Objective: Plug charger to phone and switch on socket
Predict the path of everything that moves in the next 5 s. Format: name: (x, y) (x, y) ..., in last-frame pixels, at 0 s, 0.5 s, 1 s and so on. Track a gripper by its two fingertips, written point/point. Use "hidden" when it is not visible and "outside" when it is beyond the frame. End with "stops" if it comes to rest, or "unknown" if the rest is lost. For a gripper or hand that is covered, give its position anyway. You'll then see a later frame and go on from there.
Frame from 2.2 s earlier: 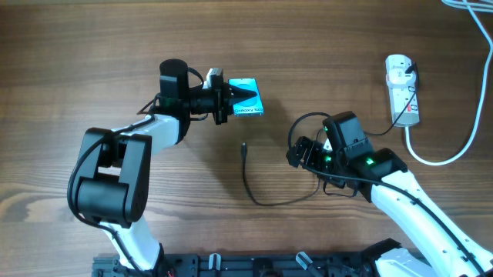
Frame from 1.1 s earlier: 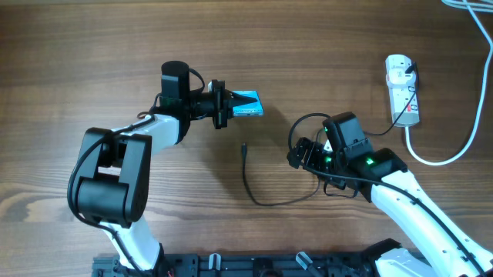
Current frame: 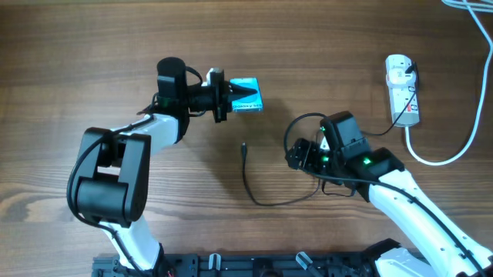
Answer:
blue-screened Galaxy phone: (245, 95) (213, 82) (197, 80) (197, 80) (197, 80) (197, 80) (197, 80) (218, 89) (240, 99) (240, 102) (241, 104)
robot's left gripper: (255, 94)/(255, 93) (223, 80)/(223, 80) (206, 79)/(206, 79) (207, 79)/(206, 79) (207, 79)/(207, 79) (207, 79)/(207, 79) (207, 79)/(207, 79) (208, 81)/(208, 80) (249, 101)/(249, 101) (251, 106)/(251, 106) (250, 105)/(250, 105)
robot's right gripper: (287, 156)/(316, 166) (243, 164)/(271, 159) (233, 163)/(258, 153) (231, 162)/(252, 155) (234, 160)/(250, 156) (245, 158)/(246, 158) (235, 161)/(235, 161) (242, 148)/(242, 148) (257, 165)/(257, 165) (256, 167)/(256, 167) (244, 168)/(259, 167)

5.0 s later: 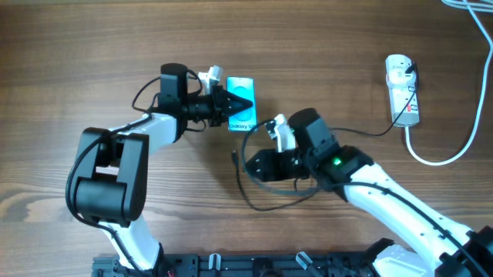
blue-screened Galaxy phone: (241, 104) (204, 91) (200, 91) (199, 91) (199, 91) (195, 90) (188, 90) (194, 92) (213, 94) (207, 92) (194, 90)
black charger cable: (317, 162) (316, 162) (316, 162) (316, 162) (315, 161) (311, 159) (307, 157) (316, 156) stops
robot's left gripper: (250, 105)/(250, 105) (212, 90)/(212, 90) (208, 89)/(208, 89) (208, 89)/(208, 89) (208, 89)/(208, 89) (207, 89)/(207, 89) (196, 88)/(196, 88) (204, 90)/(204, 90) (221, 93)/(221, 93) (218, 92)/(218, 92) (206, 89)/(206, 89)
robot's right gripper: (244, 168)/(259, 167) (229, 176)/(260, 165) (227, 163)/(252, 154) (226, 166)/(243, 158) (236, 162)/(236, 162) (210, 168)/(210, 168) (219, 160)/(220, 160) (241, 146)/(241, 146) (248, 146)/(250, 146) (242, 157)/(262, 158) (236, 145)/(260, 141)

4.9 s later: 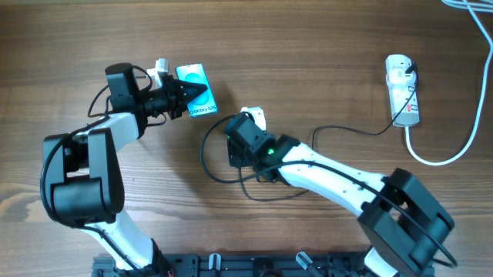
blue-screened Galaxy phone: (196, 90) (186, 88) (186, 88) (186, 88) (186, 88) (187, 89) (192, 90) (204, 93) (225, 98) (234, 100) (236, 95)
robot's left gripper: (206, 89)/(206, 89) (196, 87)/(196, 86) (195, 87)/(195, 86) (195, 87)/(195, 86) (196, 87)/(196, 87) (196, 87)/(196, 87) (196, 87)/(196, 87) (217, 93)/(217, 93) (233, 98)/(233, 98) (245, 102)/(245, 102) (245, 95)/(245, 95)
robot's right gripper: (234, 147)/(258, 143) (227, 150)/(251, 144) (222, 154)/(256, 145) (225, 151)/(250, 147) (233, 148)/(246, 147) (238, 147)/(239, 147) (228, 151)/(228, 151) (231, 161)/(232, 161) (238, 158)/(238, 158) (238, 152)/(238, 152) (236, 148)/(236, 148)

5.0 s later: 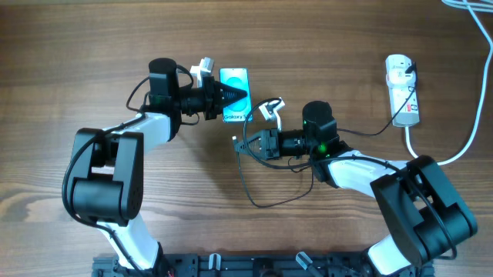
robot's right gripper: (236, 148)/(236, 148) (237, 140)/(237, 140) (238, 134)/(239, 134) (241, 131)/(241, 132) stops

